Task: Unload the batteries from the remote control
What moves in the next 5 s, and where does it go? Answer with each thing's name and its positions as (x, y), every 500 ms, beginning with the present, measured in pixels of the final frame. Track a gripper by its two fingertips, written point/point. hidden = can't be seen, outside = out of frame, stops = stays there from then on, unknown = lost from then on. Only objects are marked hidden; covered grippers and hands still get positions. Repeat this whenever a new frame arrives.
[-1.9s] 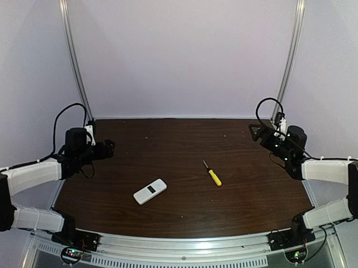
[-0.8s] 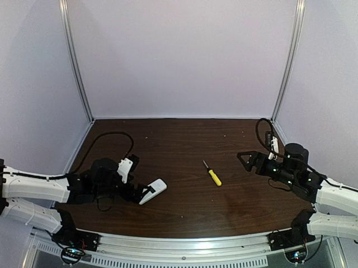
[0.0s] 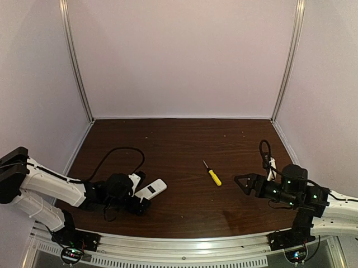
white remote control: (150, 192) (150, 189) (159, 183) (170, 176) (179, 185) (182, 190) (182, 192) (181, 193) (181, 193) (180, 194) (180, 196)
white battery cover: (160, 185) (159, 182) (168, 176) (180, 170) (191, 182) (195, 188) (195, 190) (195, 190) (195, 190) (194, 192) (194, 194)
left gripper: (150, 202)/(136, 189) (152, 198)/(139, 187) (161, 191)/(150, 180) (169, 184)/(161, 172) (176, 194)/(172, 178) (180, 199)/(177, 183) (179, 201)/(177, 185) (177, 202)/(176, 185) (177, 202)/(175, 185) (177, 203)/(175, 187) (176, 204)/(175, 188)
right gripper: (234, 178)/(238, 178) (233, 182)/(237, 182) (220, 170)/(224, 171) (207, 164)/(210, 166) (204, 175)/(207, 177) (198, 185)/(202, 187) (193, 188)/(197, 190) (190, 188)/(195, 191) (189, 189)/(194, 192) (189, 191)/(194, 193) (191, 192)/(195, 194)

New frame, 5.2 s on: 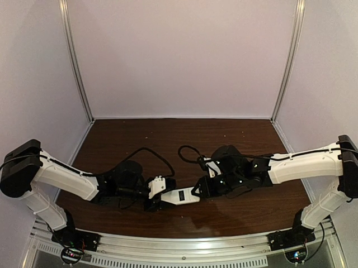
white battery cover: (194, 194) (194, 193) (195, 193) (194, 194) (195, 194) (200, 194) (201, 194) (200, 194) (199, 194) (200, 192) (207, 185)
right gripper: (191, 192)/(195, 195) (193, 191)/(196, 194) (191, 192)/(195, 195) (190, 193)/(194, 195) (190, 194)/(194, 196) (196, 193)/(199, 195) (197, 192)/(200, 195) (196, 192)/(199, 195) (195, 191)/(199, 194) (197, 189)/(200, 192) (202, 183)/(206, 185)

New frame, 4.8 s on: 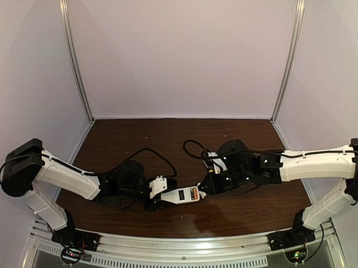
white battery cover: (202, 190) (212, 179) (233, 175) (244, 177) (245, 182) (246, 186) (246, 186) (246, 186) hidden hidden hidden
right gripper: (198, 188)/(201, 191) (207, 177)/(211, 179) (230, 174)/(233, 175) (240, 175)/(243, 176) (240, 181)/(244, 180) (240, 185)/(243, 181) (226, 177)/(230, 178) (214, 178)/(218, 180) (201, 187)/(206, 189) (190, 193)/(195, 194) (185, 193)/(189, 194)

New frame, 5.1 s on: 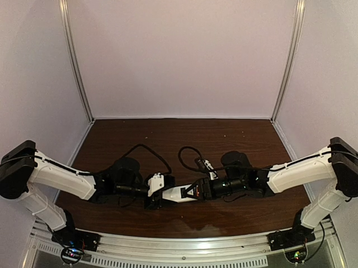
white remote control: (182, 193) (181, 192) (182, 192) (184, 187) (194, 179) (195, 174) (190, 173) (183, 170) (174, 168) (167, 167) (163, 169)
left gripper: (178, 202)/(176, 186) (177, 202)/(175, 185) (175, 205)/(172, 182) (171, 195)/(165, 168) (157, 171)/(149, 154) (156, 174)/(155, 160) (156, 176)/(160, 165) (153, 176)/(159, 165) (156, 175)/(160, 166) stops
right gripper: (184, 193)/(189, 194) (182, 192)/(186, 193) (182, 191)/(185, 192) (185, 186)/(187, 187) (194, 179)/(196, 180) (197, 174)/(198, 175) (192, 173)/(193, 174) (185, 170)/(187, 172) (176, 168)/(178, 169) (168, 167)/(170, 169) (166, 169)/(167, 170)

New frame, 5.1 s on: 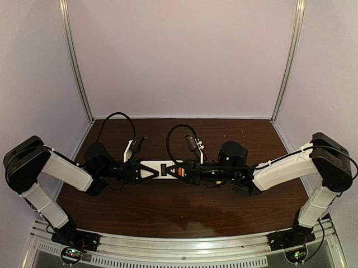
white remote control: (163, 169) (161, 169) (161, 170) (160, 169) (159, 164) (161, 163) (164, 163) (165, 165) (165, 166) (168, 172) (173, 181)
left gripper: (159, 174)/(161, 168) (159, 173)/(160, 169) (160, 171)/(160, 170) (160, 170)/(160, 169) (161, 165)/(160, 165) (163, 164)/(162, 164) (165, 164)/(163, 165) (166, 166)/(164, 166) (166, 167)/(165, 167) (169, 173)/(167, 173) (175, 182)/(173, 182)
right gripper: (165, 170)/(167, 170) (163, 169)/(165, 170) (163, 171)/(165, 171) (162, 171)/(168, 170) (180, 166)/(184, 168) (199, 169)/(204, 171) (208, 173)/(213, 174) (211, 179)/(218, 175) (209, 178)/(216, 175) (208, 173)/(214, 173) (217, 176)/(222, 175)

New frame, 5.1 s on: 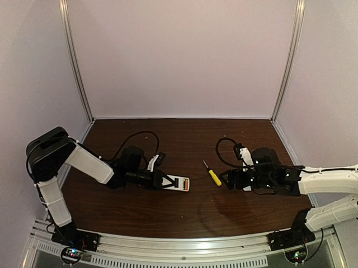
yellow-handled screwdriver: (213, 174) (213, 174) (213, 174) (213, 174) (213, 174) (212, 174) (212, 174) (208, 177) (202, 180) (195, 192) (192, 194)
left gripper: (176, 183)/(174, 183) (177, 183)/(173, 183) (174, 176)/(170, 175) (168, 168)/(165, 166) (162, 159)/(159, 157) (161, 156)/(156, 155) (161, 157)/(156, 155) (163, 163)/(159, 157) (167, 171)/(163, 159) (166, 182)/(169, 169) (172, 189)/(176, 178)
right gripper: (218, 176)/(223, 175) (223, 179)/(228, 178) (221, 184)/(226, 180) (216, 184)/(223, 179) (210, 183)/(219, 177) (211, 180)/(217, 177) (212, 180)/(217, 177) (209, 182)/(214, 179) (205, 185)/(209, 183) (201, 198)/(205, 196) (198, 200)/(202, 197)

